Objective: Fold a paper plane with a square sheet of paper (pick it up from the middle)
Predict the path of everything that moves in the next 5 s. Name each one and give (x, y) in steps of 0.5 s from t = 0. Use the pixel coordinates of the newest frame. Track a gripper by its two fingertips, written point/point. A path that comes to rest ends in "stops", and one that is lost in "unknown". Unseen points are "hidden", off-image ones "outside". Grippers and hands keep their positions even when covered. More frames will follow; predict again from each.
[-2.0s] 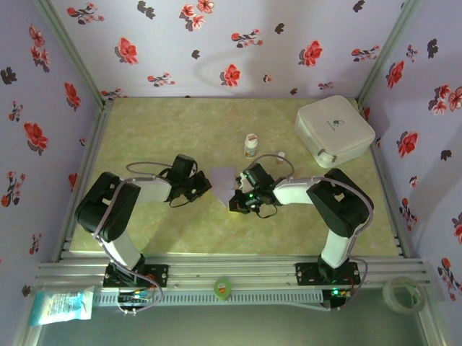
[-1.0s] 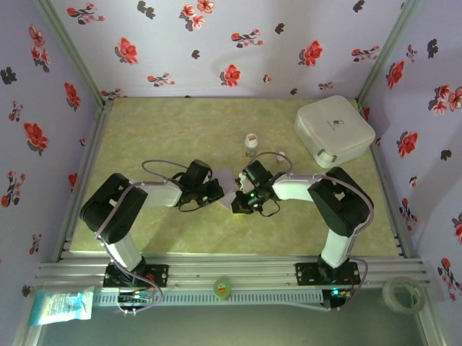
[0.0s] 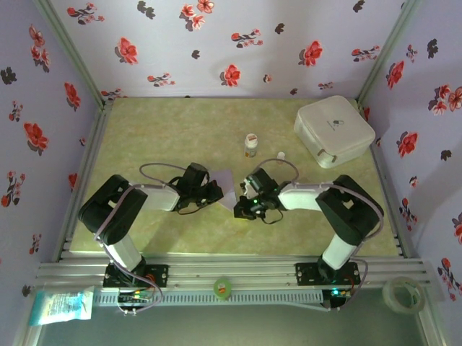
robot's left gripper: (222, 195)/(222, 195) (221, 195)/(221, 195) (221, 195)/(221, 195) (220, 195)/(222, 194) (227, 194)/(227, 194) (227, 204)/(227, 204) (222, 201)/(222, 201) (206, 195)/(206, 195) (195, 196)/(198, 194) (197, 194)/(203, 190) (198, 196)/(204, 191)
robot's right gripper: (235, 216)/(236, 216) (236, 192)/(237, 193) (232, 205)/(232, 205) (232, 208)/(232, 208) (232, 208)/(232, 208) (232, 208)/(232, 208) (232, 208)/(232, 208) (232, 208)/(232, 208) (234, 202)/(238, 202) (235, 196)/(240, 197) (233, 196)/(235, 196)

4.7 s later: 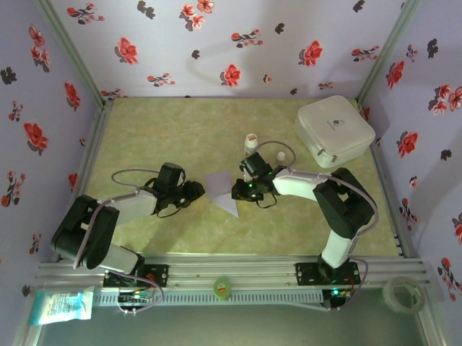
robot's left gripper: (198, 196)/(204, 192) (199, 196)/(204, 191) (200, 193)/(206, 187) (202, 192)/(208, 188) (203, 192)/(208, 187) (207, 189)/(210, 186) (210, 185)/(210, 185) (208, 185)/(208, 185) (211, 184)/(211, 184) stops
robot's right gripper: (234, 196)/(239, 197) (233, 195)/(234, 195) (233, 196)/(233, 196) (233, 196)/(233, 196) (234, 196)/(234, 196) (234, 196)/(234, 196) (235, 197)/(238, 198) (236, 193)/(243, 191) (228, 209)/(234, 202) (228, 206)/(232, 203) (229, 205)/(230, 204)

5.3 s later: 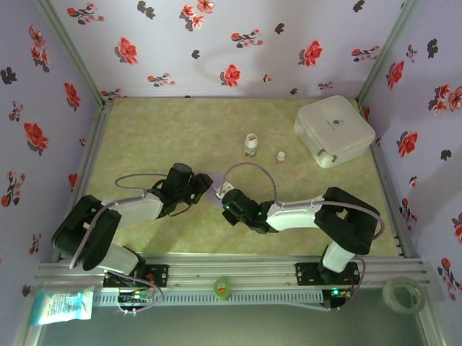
robot's left gripper: (205, 189)/(211, 181) (209, 185)/(215, 178) (211, 180)/(211, 180) (211, 179)/(211, 179) (211, 179)/(211, 179) (211, 179)/(211, 179) (208, 179)/(211, 175) (190, 177)/(197, 168) (189, 181)/(196, 172) (190, 182)/(197, 173) (195, 183)/(200, 176)

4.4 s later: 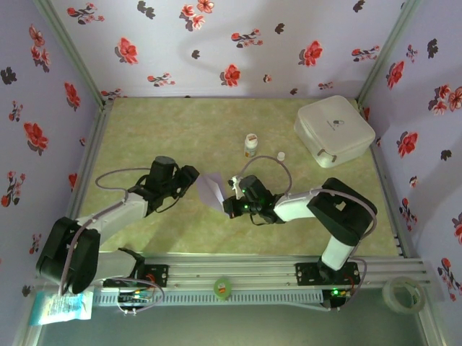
robot's left gripper: (190, 182)/(197, 173) (193, 183)/(199, 175) (201, 184)/(203, 181) (207, 186)/(208, 184) (208, 190)/(209, 189) (208, 190)/(208, 189) (208, 190)/(208, 190) (207, 186)/(208, 186) (218, 184)/(218, 184) stops

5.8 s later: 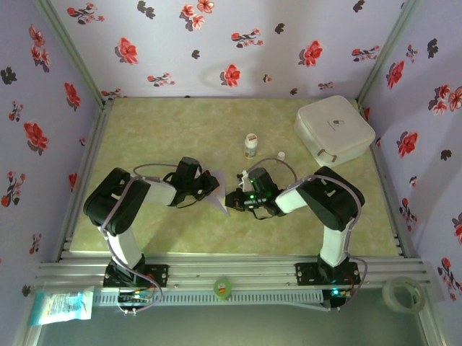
robot's right gripper: (224, 203)/(224, 203) (225, 203)/(228, 204) (226, 205)/(228, 205) (227, 206)/(228, 206) (228, 207)/(228, 207) (228, 209)/(229, 210) (230, 213)/(231, 213) (231, 213)/(234, 214) (224, 203)/(225, 203) (221, 206)/(222, 206) (226, 209)/(226, 209)

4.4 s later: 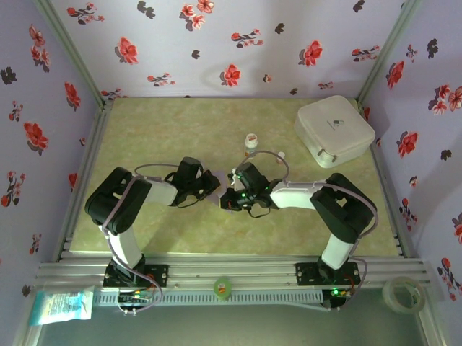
robot's left gripper: (219, 184)/(220, 184) (219, 184)/(220, 184) (219, 184)/(220, 184) (219, 177)/(222, 175) (222, 191)/(222, 191) (223, 194)/(223, 194) (223, 189)/(223, 188) stops
robot's right gripper: (221, 206)/(221, 206) (226, 209)/(226, 209) (227, 210)/(227, 210) (227, 210)/(227, 210) (227, 209)/(227, 209) (227, 209)/(227, 209) (227, 209)/(227, 209) (227, 209)/(228, 209) (225, 198)/(225, 198) (228, 205)/(228, 205) (233, 212)/(233, 212)

